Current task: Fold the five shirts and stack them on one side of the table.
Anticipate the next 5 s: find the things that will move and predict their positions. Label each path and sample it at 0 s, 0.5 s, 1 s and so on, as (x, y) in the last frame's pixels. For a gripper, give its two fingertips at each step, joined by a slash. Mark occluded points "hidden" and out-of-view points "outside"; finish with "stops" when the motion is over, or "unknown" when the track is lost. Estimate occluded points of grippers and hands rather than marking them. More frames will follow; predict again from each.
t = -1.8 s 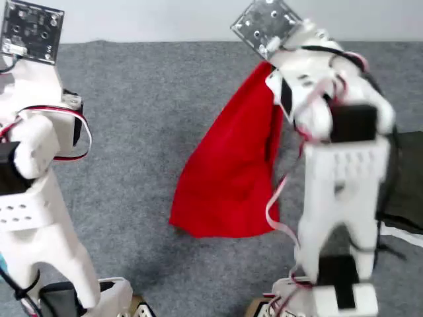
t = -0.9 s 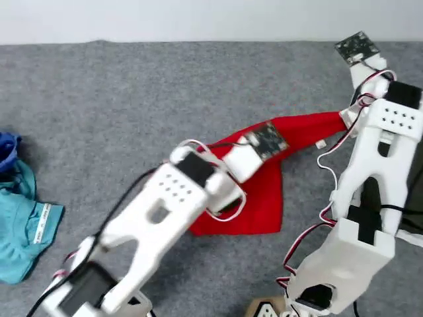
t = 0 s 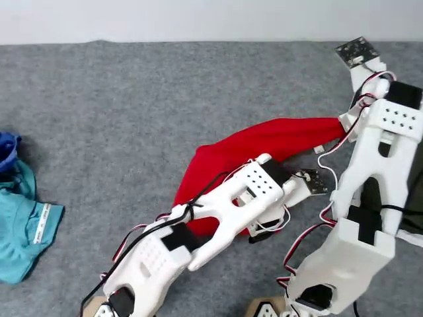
red shirt: (245, 173) (245, 170) (243, 166) (217, 118) (201, 113) (192, 128) (197, 144) (201, 159) (202, 134) (200, 151) (199, 161)
left gripper: (254, 238)/(259, 210) (256, 203)/(256, 199) (220, 135)/(216, 132) (116, 51)/(110, 50) (50, 34)/(43, 33) (23, 49)/(16, 47) (73, 57)/(67, 55) (123, 66)/(118, 63) (134, 45)/(129, 43) (129, 86)/(124, 83) (124, 119)/(119, 116)
right gripper: (342, 128)/(344, 124) (342, 128)/(344, 124) (346, 124)/(348, 119) (361, 70)/(365, 65) (370, 60)/(375, 56) (369, 72)/(375, 69) (335, 82)/(341, 78) (302, 91)/(307, 88) (295, 66)/(300, 63) (291, 100)/(295, 96) (291, 123)/(296, 120)

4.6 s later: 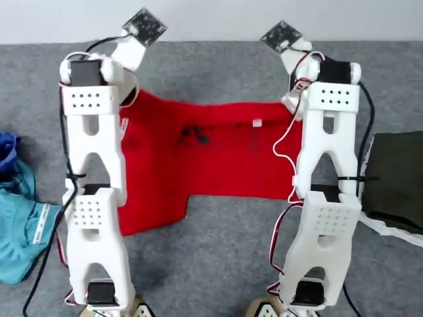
red shirt: (200, 157) (199, 162) (199, 167) (198, 170) stops
left gripper: (128, 98)/(123, 95) (124, 124)/(119, 121) (119, 150)/(114, 147) (112, 168)/(108, 164) (111, 163)/(100, 157) (108, 152)/(96, 148) (104, 151)/(93, 148) (93, 160)/(81, 159) (92, 162)/(81, 161) (92, 170)/(81, 168) (92, 170)/(81, 168)
right gripper: (290, 110)/(294, 106) (292, 126)/(297, 123) (294, 143)/(299, 140) (299, 160)/(303, 158) (299, 165)/(309, 160) (295, 153)/(307, 149) (273, 155)/(286, 151) (280, 165)/(292, 162) (280, 171)/(292, 169) (275, 172)/(287, 170) (276, 163)/(285, 162)

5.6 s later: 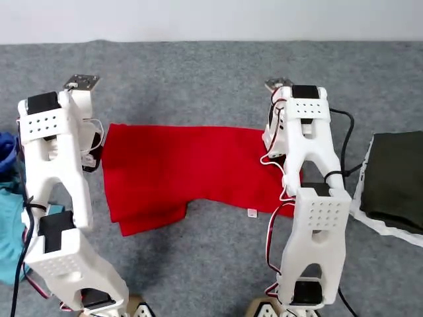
left gripper: (92, 170)/(81, 168) (92, 170)/(81, 168) (93, 171)/(81, 169) (94, 178)/(83, 176) (94, 178)/(83, 176) (94, 178)/(83, 176) (98, 174)/(87, 172) (123, 154)/(111, 152) (154, 137)/(141, 134) (152, 133)/(140, 131) (150, 130)/(138, 127)
right gripper: (277, 165)/(283, 164) (283, 158)/(288, 157) (293, 145)/(298, 145) (297, 143)/(303, 143) (291, 148)/(302, 148) (275, 137)/(286, 136) (266, 137)/(278, 134) (270, 142)/(282, 138) (279, 158)/(291, 155) (282, 151)/(294, 148) (285, 144)/(297, 141)

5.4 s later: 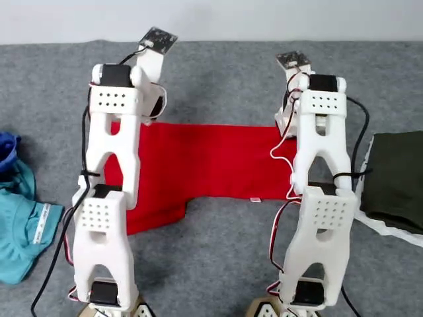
left gripper: (148, 127)/(137, 124) (144, 129)/(132, 126) (139, 131)/(128, 128) (135, 133)/(124, 130) (135, 133)/(124, 130) (135, 132)/(124, 129) (134, 131)/(123, 129) (88, 146)/(77, 146) outside outside outside
right gripper: (288, 138)/(299, 136) (289, 146)/(301, 144) (291, 154)/(303, 153) (292, 156)/(304, 154) (290, 132)/(302, 131) (287, 126)/(299, 125) (284, 125)/(296, 124) (275, 125)/(287, 123) (239, 137)/(249, 131) (175, 186)/(181, 177) (137, 211)/(141, 200)

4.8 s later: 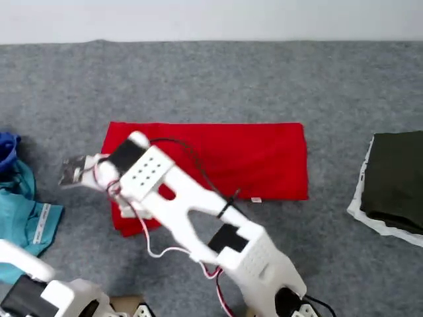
right gripper: (137, 215)/(141, 204) (137, 205)/(141, 194) (137, 195)/(141, 185) (143, 181)/(149, 171) (154, 164)/(160, 155) (150, 169)/(155, 160) (153, 172)/(158, 162) (159, 158)/(165, 148) (128, 176)/(132, 164) (129, 195)/(133, 183) (130, 215)/(134, 202)

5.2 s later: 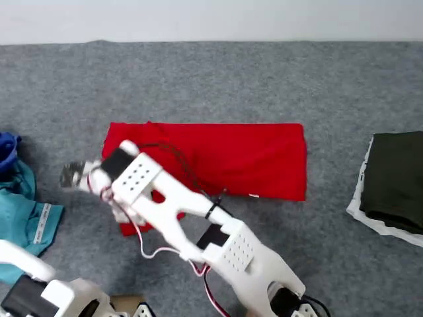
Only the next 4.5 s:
red shirt: (198, 168) (198, 168) (199, 166) (204, 158) stops
right gripper: (130, 223)/(134, 209) (131, 230)/(134, 222) (133, 217)/(135, 213) (142, 169)/(145, 165) (157, 149)/(160, 145) (158, 159)/(163, 151) (180, 168)/(187, 160) (198, 162)/(206, 155) (200, 187)/(208, 180) (201, 164)/(209, 157)

